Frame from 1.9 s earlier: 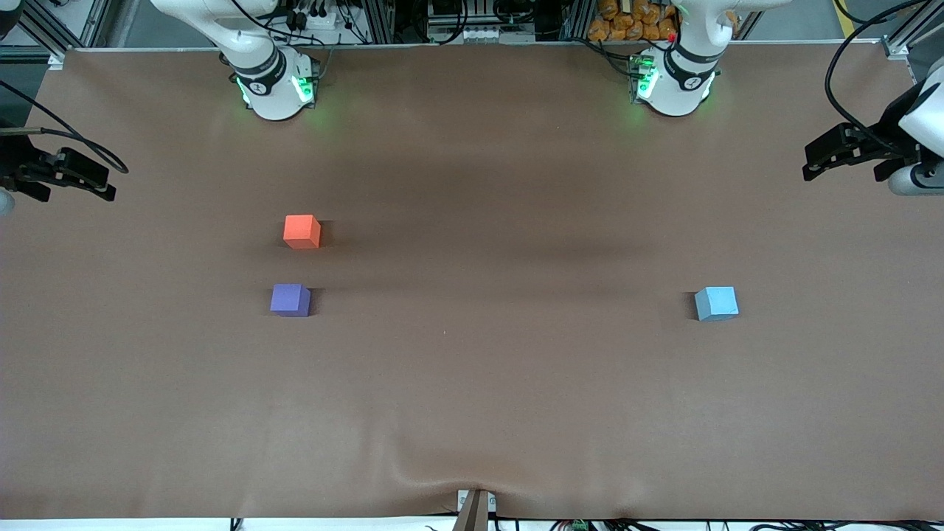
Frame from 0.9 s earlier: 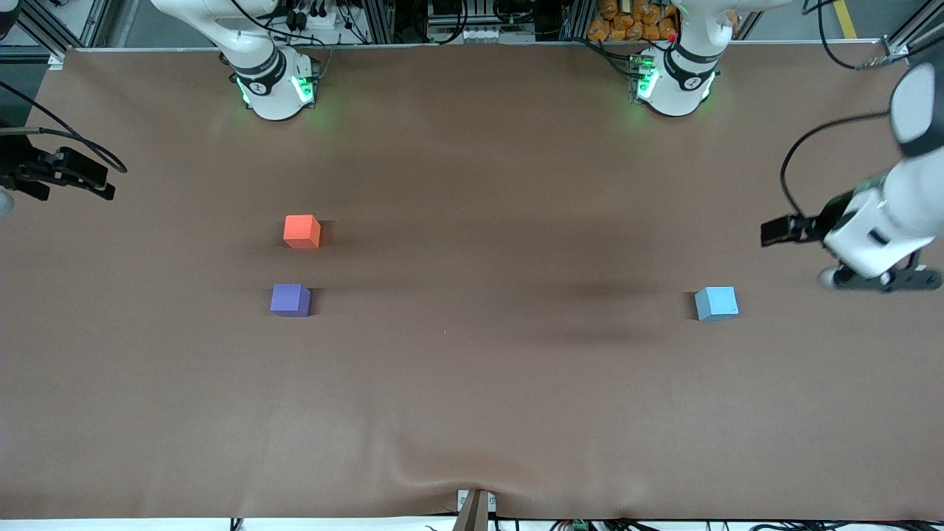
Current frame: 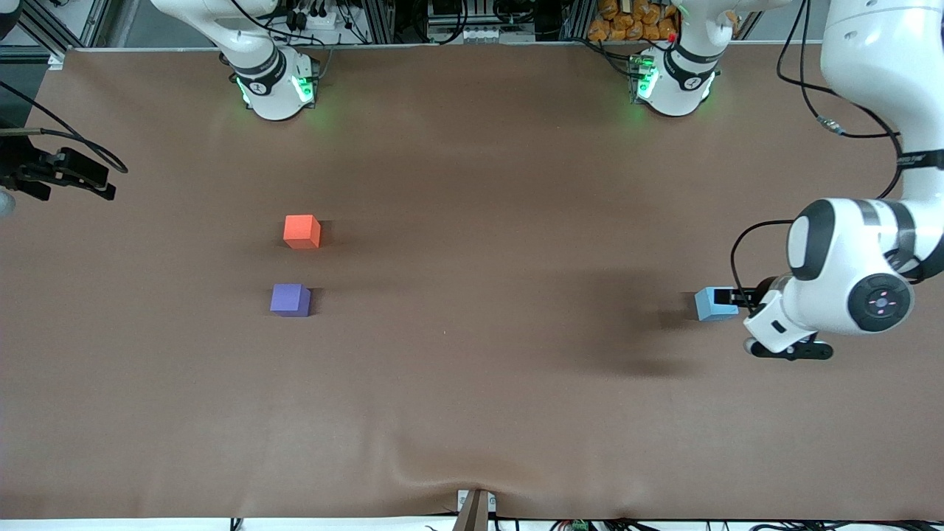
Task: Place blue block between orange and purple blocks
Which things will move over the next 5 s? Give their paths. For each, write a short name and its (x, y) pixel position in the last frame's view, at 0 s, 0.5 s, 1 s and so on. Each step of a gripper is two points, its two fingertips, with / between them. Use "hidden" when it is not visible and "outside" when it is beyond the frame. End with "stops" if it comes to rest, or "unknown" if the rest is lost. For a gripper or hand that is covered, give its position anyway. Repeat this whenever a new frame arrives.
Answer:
light blue block: (717, 304) (717, 304) (717, 304) (717, 304) (718, 307) (664, 284) hidden hidden hidden (459, 230) (459, 230)
robot's left gripper: (722, 297)/(768, 298) (706, 301)/(749, 302) (700, 304)/(741, 305) (696, 302)/(735, 303) (706, 306)/(731, 306) (661, 287)/(687, 289) (529, 243)/(553, 244) (464, 230)/(486, 229) (433, 230)/(471, 229) (485, 231)/(534, 224) (636, 262)/(690, 255)
robot's right gripper: (52, 196)/(112, 195) (53, 196)/(113, 195) (55, 196)/(114, 195) (55, 196)/(114, 195) (54, 196)/(114, 195) (53, 196)/(113, 195) (53, 196)/(112, 196) (57, 200)/(116, 200) (60, 202)/(118, 202) (118, 211)/(171, 206) (268, 227)/(317, 221)

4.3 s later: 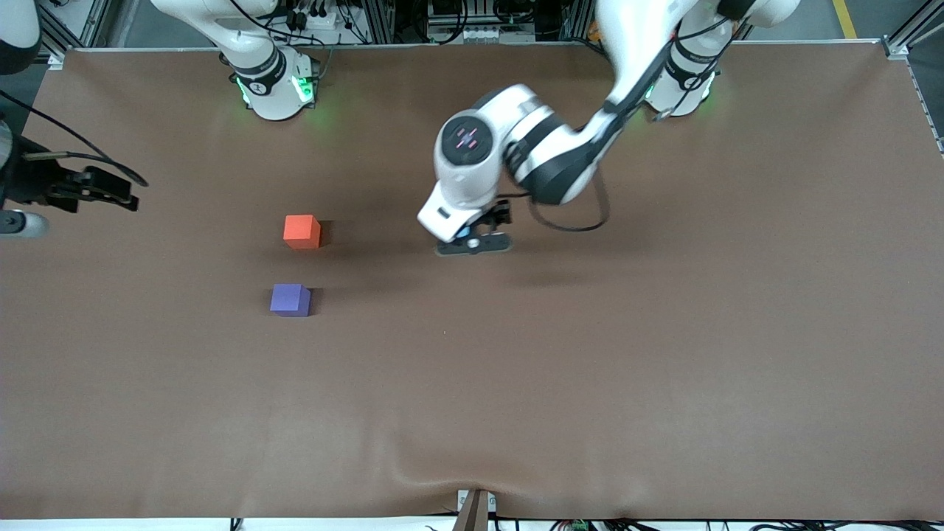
light blue block: (459, 230) (459, 230) (459, 230) (459, 230) (459, 230) (459, 230) (459, 230) (429, 237) (361, 254) (315, 260) (282, 260)
robot's left gripper: (448, 228)/(492, 224) (577, 251)/(630, 242) (686, 247)/(743, 245) (767, 202)/(826, 206) (789, 176)/(853, 177) (788, 172)/(853, 171) (801, 168)/(867, 169) stops
robot's right gripper: (82, 208)/(137, 206) (207, 216)/(258, 210) (361, 237)/(408, 232) (415, 247)/(456, 245) (428, 236)/(467, 233) (440, 229)/(477, 225) (441, 233)/(478, 230) (446, 235)/(469, 233) (363, 254)/(387, 253) (290, 263)/(312, 263) (268, 260)/(289, 260)

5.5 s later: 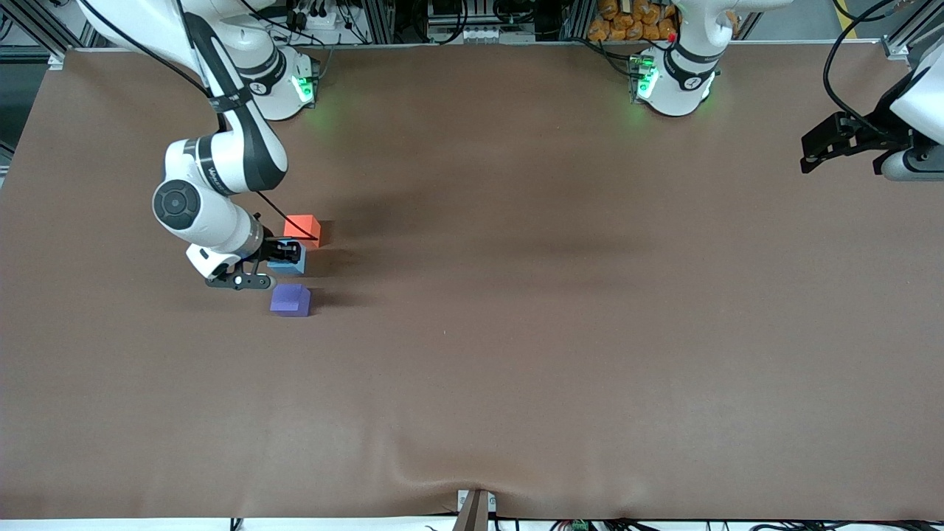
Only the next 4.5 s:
robot's right gripper: (273, 259)/(294, 259) (278, 261)/(298, 261) (283, 264)/(303, 264) (286, 266)/(306, 266) (285, 266)/(306, 266) (264, 264)/(302, 264) (185, 269)/(231, 270) (91, 263)/(141, 258) (52, 224)/(108, 224) (50, 188)/(113, 187)

